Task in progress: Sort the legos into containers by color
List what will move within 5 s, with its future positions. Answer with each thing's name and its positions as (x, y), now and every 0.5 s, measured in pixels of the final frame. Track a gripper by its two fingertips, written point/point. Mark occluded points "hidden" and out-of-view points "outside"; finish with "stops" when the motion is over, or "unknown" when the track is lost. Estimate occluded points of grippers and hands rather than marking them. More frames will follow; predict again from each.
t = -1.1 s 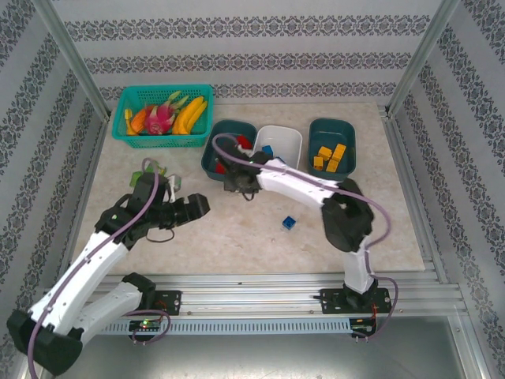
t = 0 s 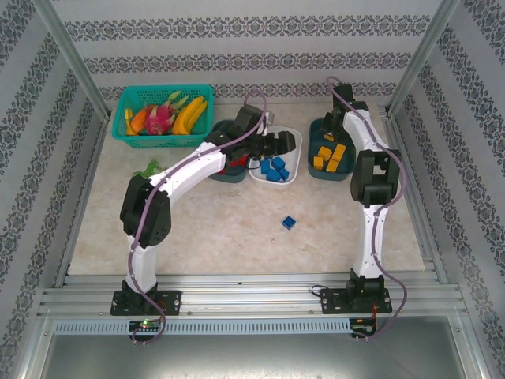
blue lego block: (289, 223) (289, 223) (289, 223) (289, 223) (289, 223) (288, 222) (287, 202) (284, 170) (283, 159) (282, 151) (282, 151)
robot's left gripper: (273, 151)/(293, 146) (277, 147)/(297, 142) (257, 164)/(277, 160) (223, 215)/(243, 215) (213, 225)/(233, 225) (211, 225)/(231, 224) (213, 218)/(234, 217) (231, 173)/(251, 167) (239, 154)/(258, 146) (246, 145)/(265, 138) (224, 158)/(247, 150)
robot's right gripper: (327, 132)/(336, 136) (322, 139)/(333, 144) (323, 128)/(339, 137) (292, 217)/(311, 226) (282, 218)/(300, 228) (284, 219)/(294, 226) (278, 200)/(287, 203) (276, 149)/(284, 152) (279, 144)/(286, 147) (275, 147)/(289, 152) (280, 139)/(301, 144)

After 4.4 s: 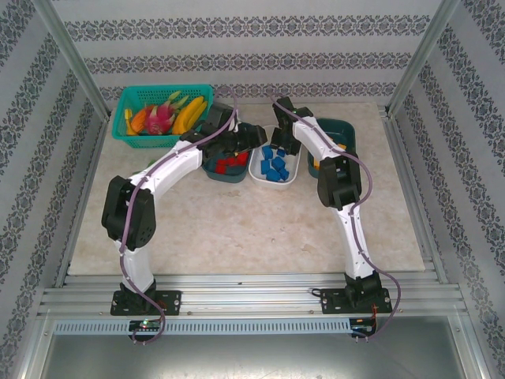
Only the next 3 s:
robot's left gripper: (245, 147)/(264, 139) (234, 153)/(254, 145) (189, 196)/(215, 189) (147, 197)/(177, 194) (147, 187)/(175, 186) (149, 189)/(175, 188) (148, 181)/(175, 180)
robot's right gripper: (277, 148)/(288, 152) (279, 134)/(297, 140) (299, 202)/(328, 207) (332, 191)/(362, 197) (326, 174)/(353, 175) (330, 182)/(357, 184) (330, 171)/(357, 173)

